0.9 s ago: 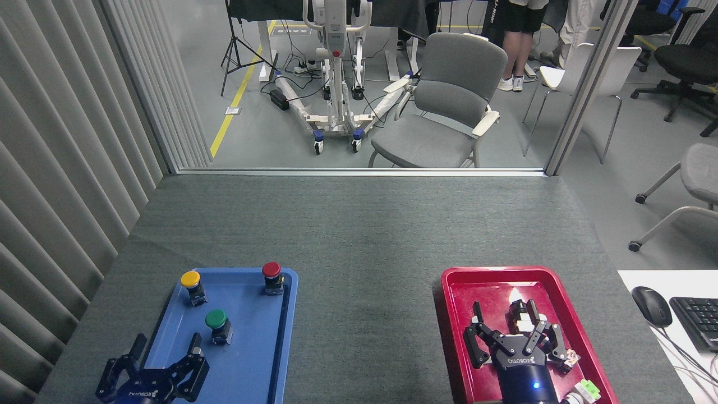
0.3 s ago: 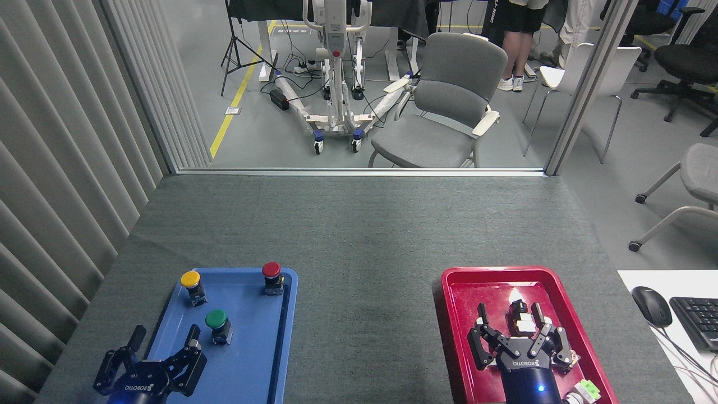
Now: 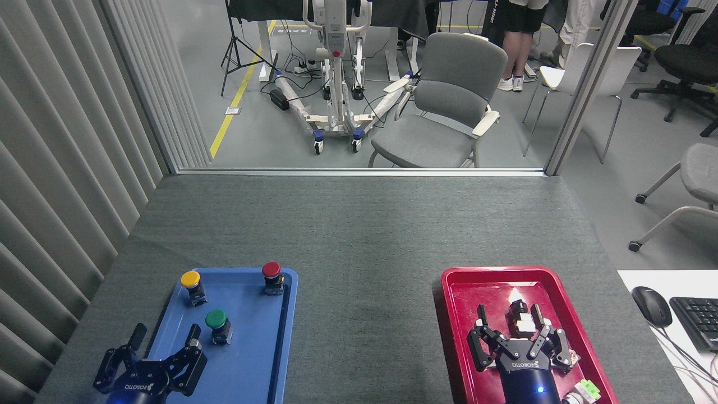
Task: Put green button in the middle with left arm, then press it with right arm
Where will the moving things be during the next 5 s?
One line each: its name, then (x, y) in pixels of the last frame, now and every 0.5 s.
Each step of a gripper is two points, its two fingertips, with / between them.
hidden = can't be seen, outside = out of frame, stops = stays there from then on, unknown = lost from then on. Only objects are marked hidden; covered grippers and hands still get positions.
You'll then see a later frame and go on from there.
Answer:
green push button: (219, 328) (219, 328) (219, 328) (219, 328) (216, 320) (314, 312) (362, 327) (364, 332) stops
robot's left gripper: (145, 322)/(195, 323) (144, 325)/(194, 326) (180, 343)/(225, 345) (204, 326)/(240, 327) (214, 322)/(214, 322) (329, 302)/(329, 302) (349, 317)/(385, 339) (325, 311)/(363, 333) (141, 336)/(192, 337) (130, 339)/(182, 339) (128, 339)/(179, 338)
robot's right gripper: (531, 304)/(481, 305) (525, 311)/(476, 312) (524, 317)/(475, 317) (521, 317)/(472, 317) (519, 318)/(470, 321) (507, 317)/(458, 320) (499, 313)/(451, 317) (467, 307)/(430, 313) (395, 299)/(393, 300) (370, 316)/(367, 317) (399, 296)/(358, 309)

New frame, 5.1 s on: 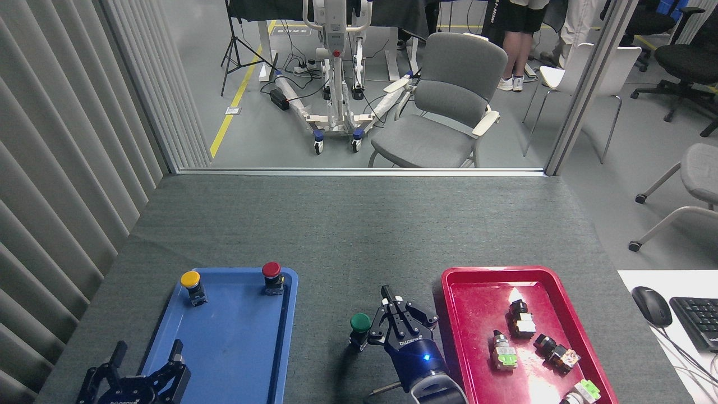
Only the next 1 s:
robot's left gripper: (124, 339)/(176, 337) (114, 345)/(166, 342) (107, 340)/(159, 334)
robot's right gripper: (409, 289)/(365, 298) (479, 293)/(432, 297) (498, 320)/(450, 322)

